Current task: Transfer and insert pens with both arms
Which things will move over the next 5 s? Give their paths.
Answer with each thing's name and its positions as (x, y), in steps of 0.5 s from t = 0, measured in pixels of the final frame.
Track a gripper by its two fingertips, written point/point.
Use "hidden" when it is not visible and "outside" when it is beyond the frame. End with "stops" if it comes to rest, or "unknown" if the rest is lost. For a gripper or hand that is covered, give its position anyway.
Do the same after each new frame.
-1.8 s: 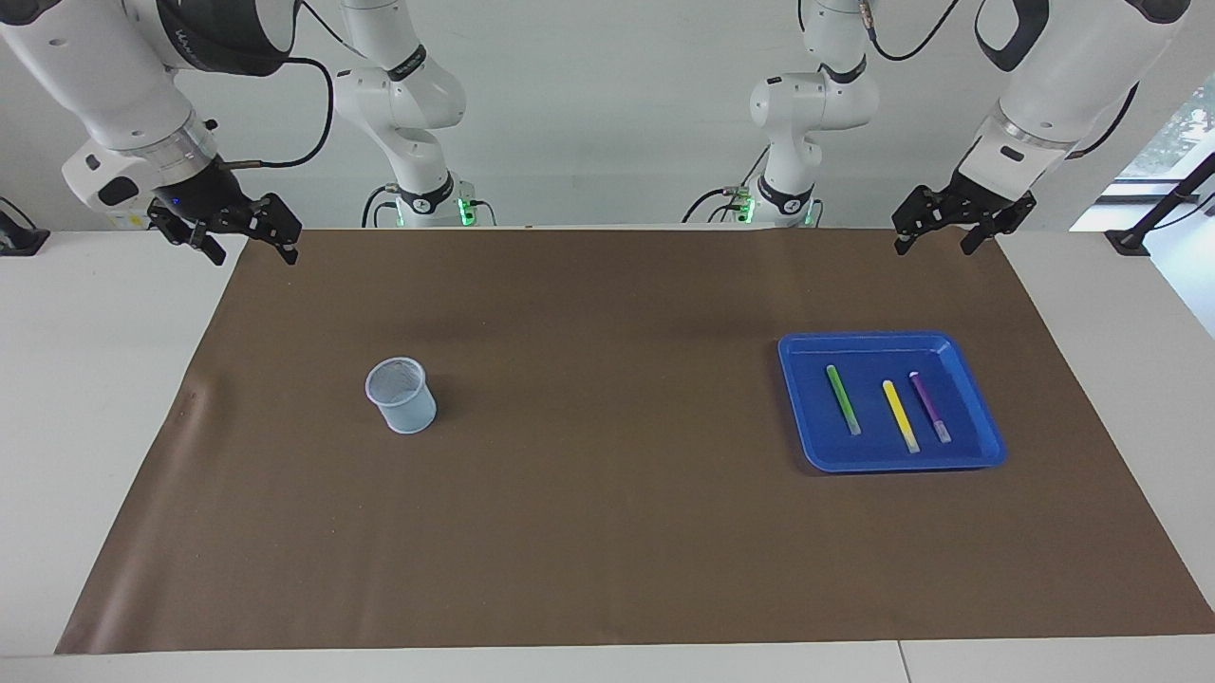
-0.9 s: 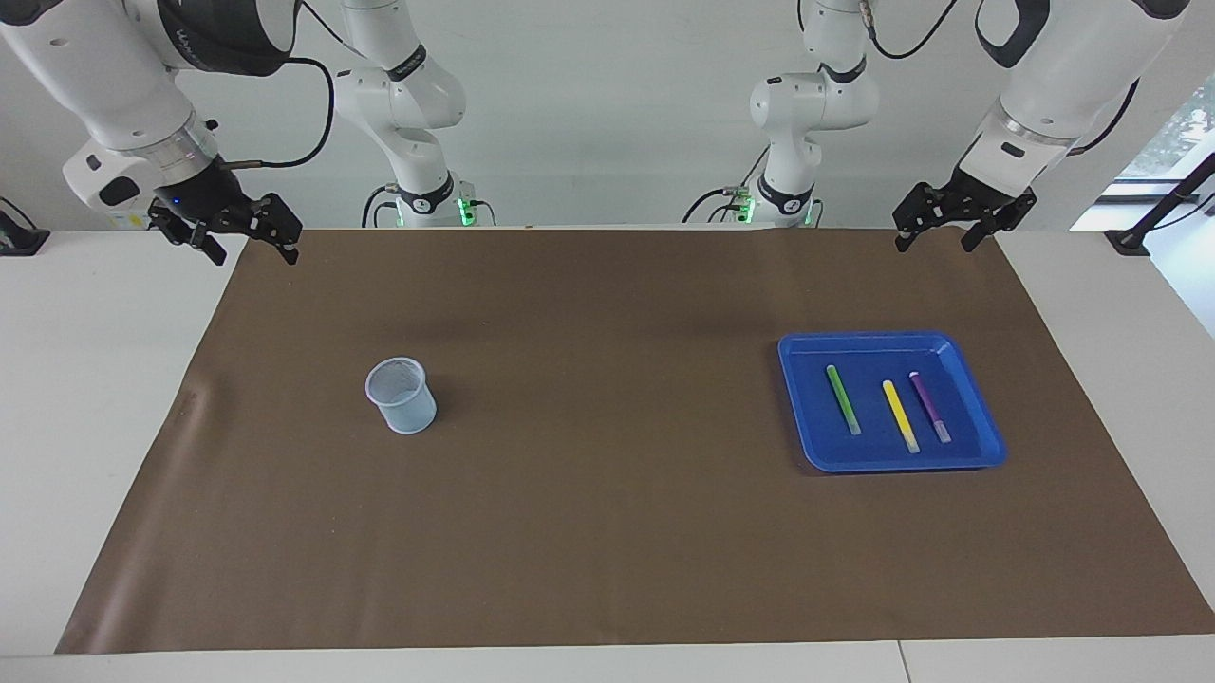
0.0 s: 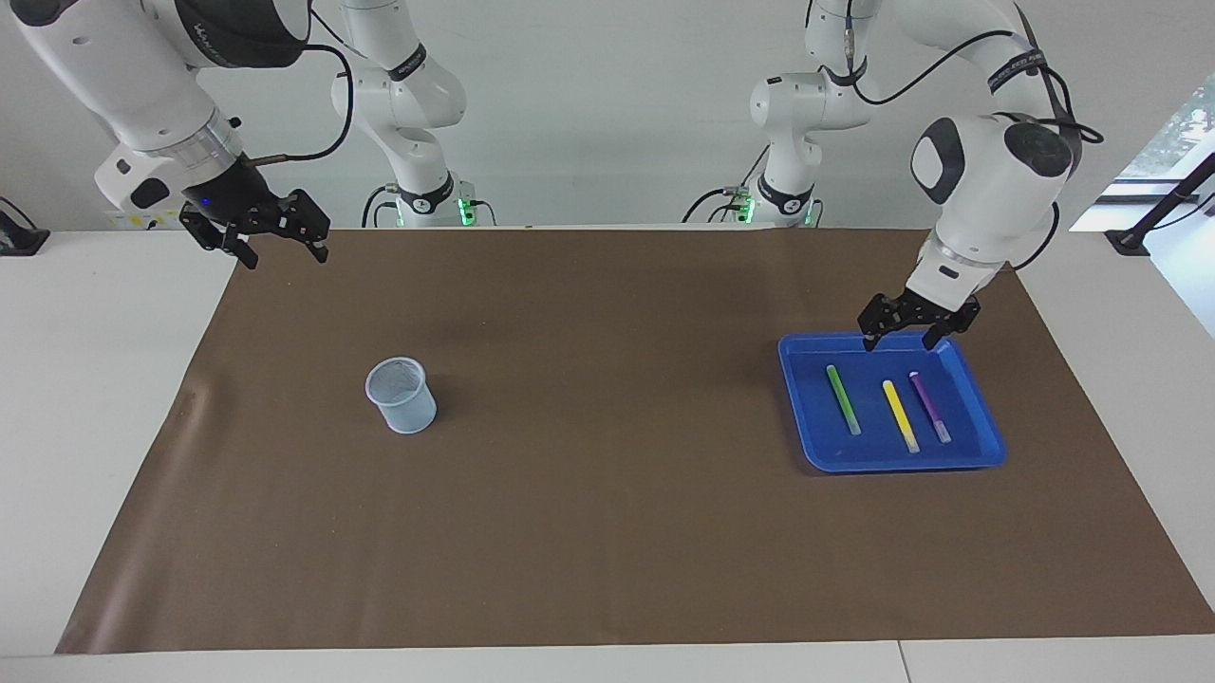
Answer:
green pen: (843, 398) (843, 398) (845, 398) (849, 398) (860, 390) (838, 374) (763, 360) (697, 343) (663, 325) (630, 307) (629, 308)
robot's left gripper: (870, 349)/(925, 347) (839, 404)/(891, 403) (831, 419)/(876, 419) (850, 420)/(860, 420) (862, 413)/(871, 412) (854, 394)/(862, 391) (777, 381)/(783, 376) (718, 361)/(720, 354) (672, 336)/(673, 329) (651, 326)/(652, 319) (650, 326)/(651, 319)
robot's right gripper: (256, 264)/(321, 258) (262, 264)/(326, 257) (269, 265)/(332, 256) (293, 265)/(352, 251) (349, 266)/(397, 243) (437, 258)/(474, 232) (505, 256)/(528, 228) (556, 285)/(580, 260) (576, 304)/(603, 284) (597, 300)/(622, 282) (607, 301)/(625, 289)

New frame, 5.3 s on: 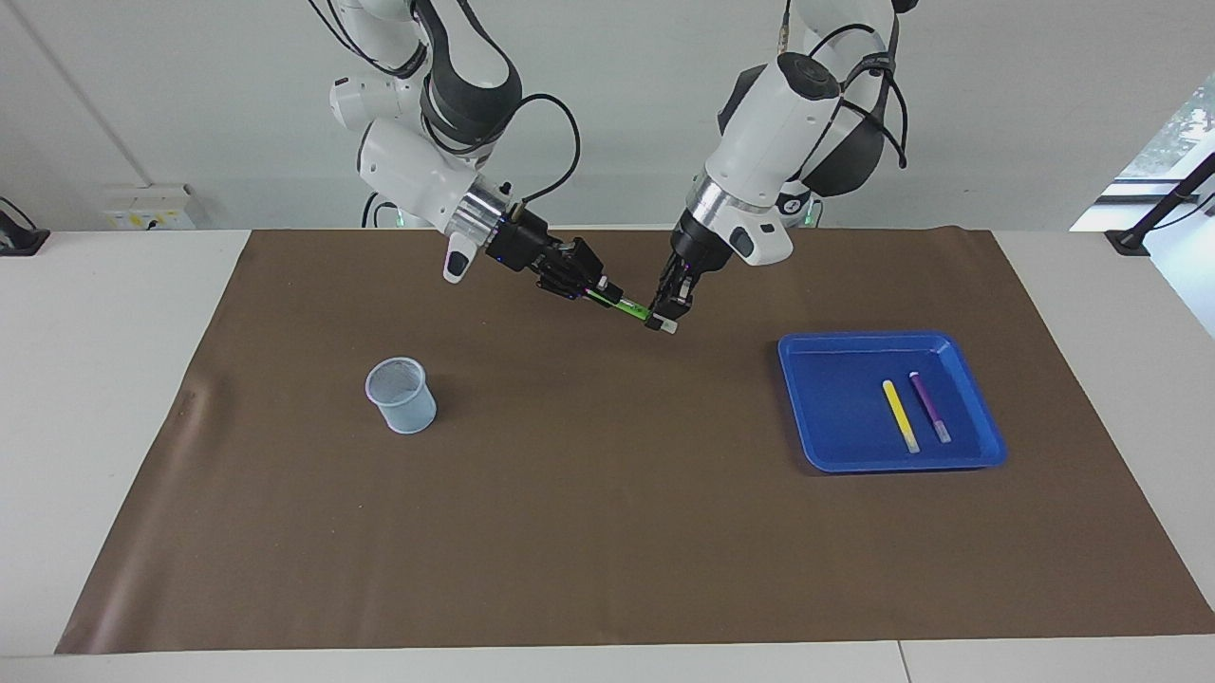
green pen: (630, 309) (626, 310) (556, 317) (438, 319) (384, 351) (394, 378) stops
yellow pen: (900, 415) (900, 415) (900, 415) (900, 415) (900, 415) (900, 415) (900, 415) (892, 412) (867, 400) (807, 386) (729, 371)
robot's left gripper: (652, 326)/(653, 319) (652, 331)/(656, 316) (686, 350)/(713, 323) (789, 372)/(833, 364) (860, 379)/(914, 383) (878, 414)/(929, 418) (880, 425)/(923, 427) (895, 427)/(903, 427) (871, 410)/(879, 408) (813, 401)/(818, 395) (738, 385)/(739, 378)
robot's right gripper: (614, 302)/(620, 299) (612, 303)/(618, 299) (565, 313)/(574, 309) (408, 306)/(420, 302) (373, 349)/(385, 346) (385, 374)/(396, 371) (380, 376)/(399, 371) (353, 366)/(403, 355) (425, 351)/(469, 333) (533, 332)/(567, 317) (563, 335)/(591, 321)

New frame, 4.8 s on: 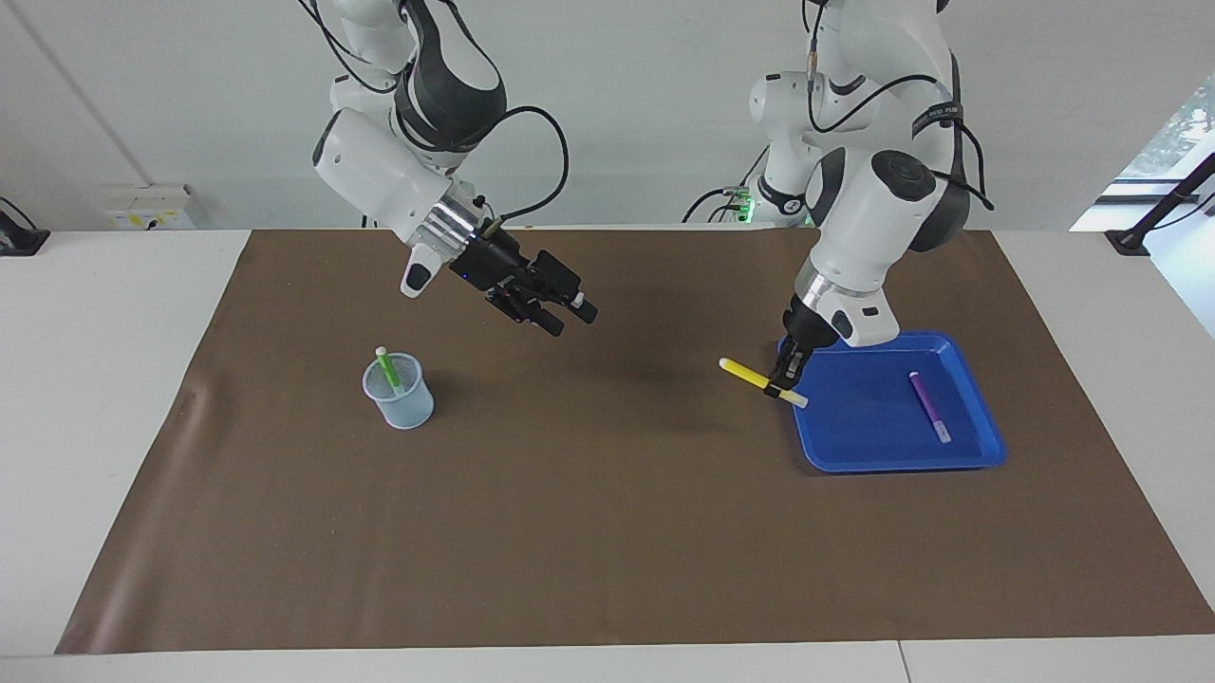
yellow pen: (763, 381) (688, 358) (641, 349) (631, 343) (626, 340) (621, 339) (573, 338) (473, 338) (389, 349) (392, 369) (393, 389)
robot's left gripper: (772, 394)/(774, 388) (698, 369)/(698, 361) (654, 360)/(652, 352) (640, 353)/(639, 346) (637, 351)/(636, 344) (640, 350)/(638, 341) (680, 360)/(680, 322) (775, 382)/(804, 360) (851, 380)/(903, 380) (909, 395)/(961, 401) (908, 413)/(952, 417)
robot's right gripper: (561, 331)/(593, 318) (578, 338)/(600, 318) (598, 333)/(623, 314) (600, 336)/(617, 323) (602, 337)/(613, 329) (606, 338)/(611, 334) (590, 341)/(597, 337) (444, 335)/(456, 332) (377, 349)/(389, 346) (385, 369)/(397, 366) (364, 364)/(410, 353)

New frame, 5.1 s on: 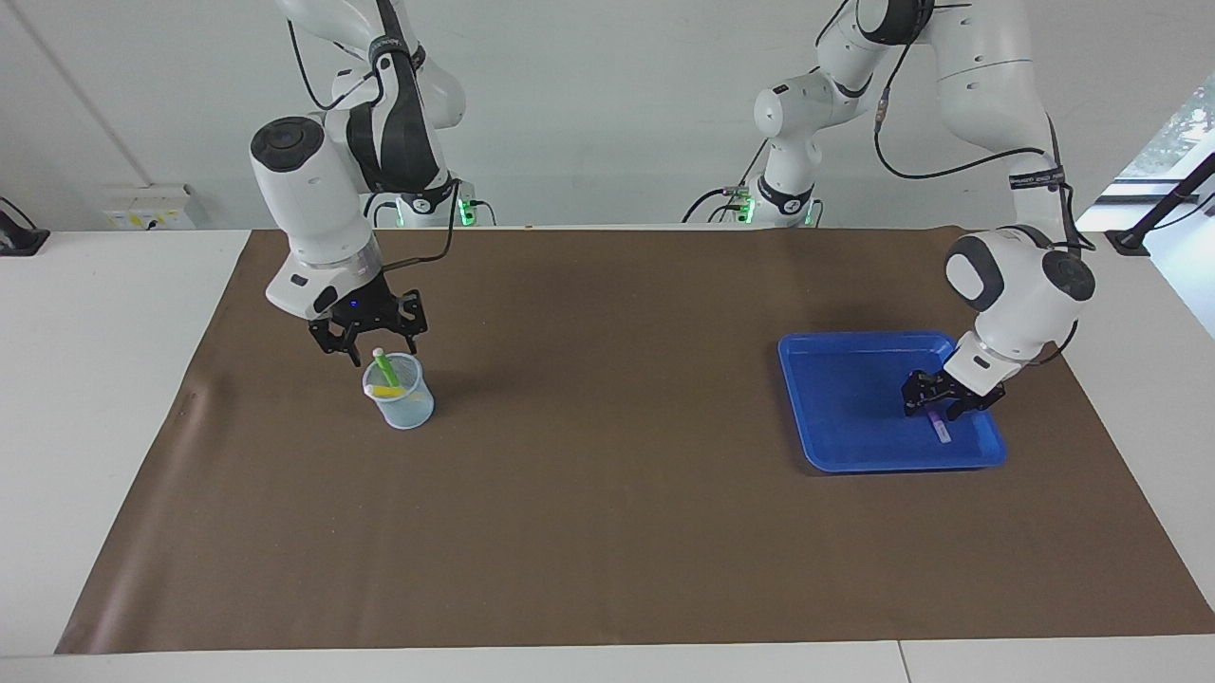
purple pen: (930, 406) (922, 408) (907, 397) (848, 389) (759, 376) (695, 358) (650, 343) (637, 339) stops
robot's left gripper: (910, 414)/(950, 417) (922, 418)/(931, 418) (909, 409)/(918, 408) (854, 401)/(860, 397) (767, 388)/(769, 381) (702, 369)/(702, 361) (658, 353)/(657, 346) (648, 350)/(647, 342) stops
robot's right gripper: (361, 361)/(411, 350) (408, 337)/(456, 319) (501, 321)/(540, 303) (537, 318)/(569, 305) (571, 326)/(597, 311) (581, 335)/(606, 319) (603, 328)/(629, 313) (599, 333)/(619, 320) (602, 334)/(614, 327) stops

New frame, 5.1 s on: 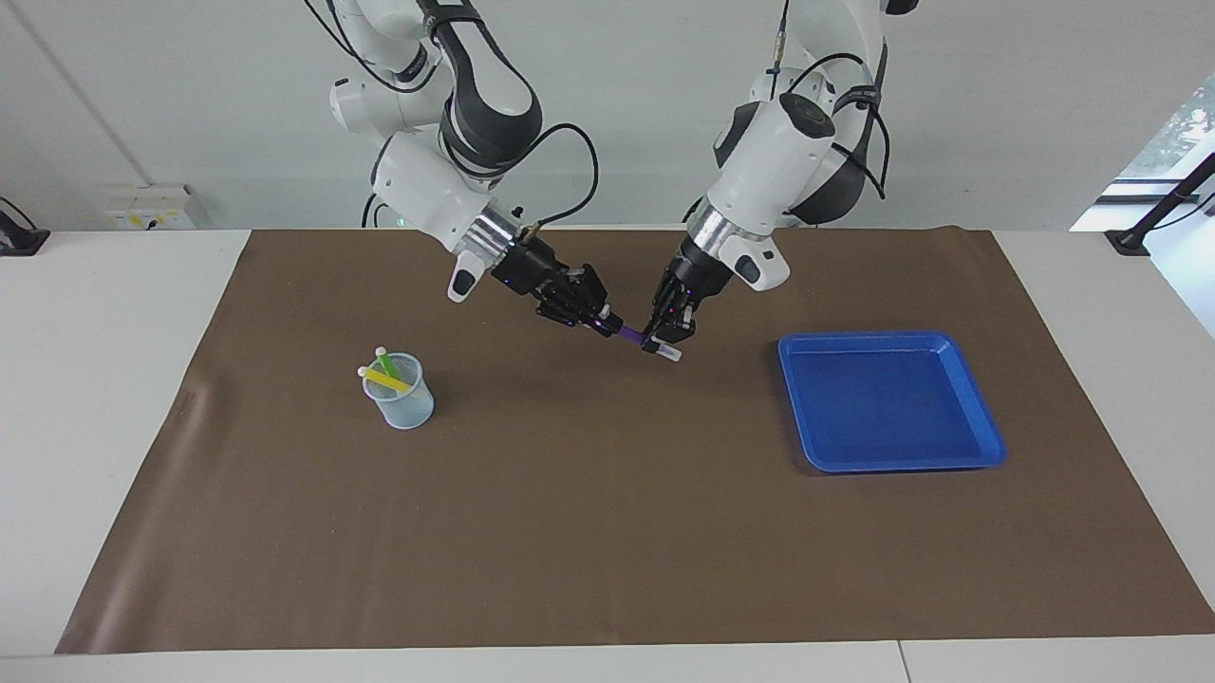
purple pen: (636, 338) (634, 338) (588, 341) (492, 347) (391, 353) (390, 380) (387, 389) stops
robot's left gripper: (648, 350)/(647, 342) (647, 350)/(646, 342) (662, 363)/(668, 328) (740, 382)/(766, 352) (834, 376)/(879, 363) (890, 307)/(949, 303) (906, 243)/(969, 245) (901, 230)/(965, 235) (916, 231)/(980, 236) (915, 237)/(979, 241) (916, 243)/(980, 245)
robot's right gripper: (612, 332)/(620, 328) (612, 332)/(618, 329) (573, 337)/(582, 333) (423, 336)/(435, 333) (383, 356)/(395, 352) (364, 361)/(397, 350) (275, 307)/(346, 289) (217, 252)/(292, 246) (221, 252)/(294, 246) stops

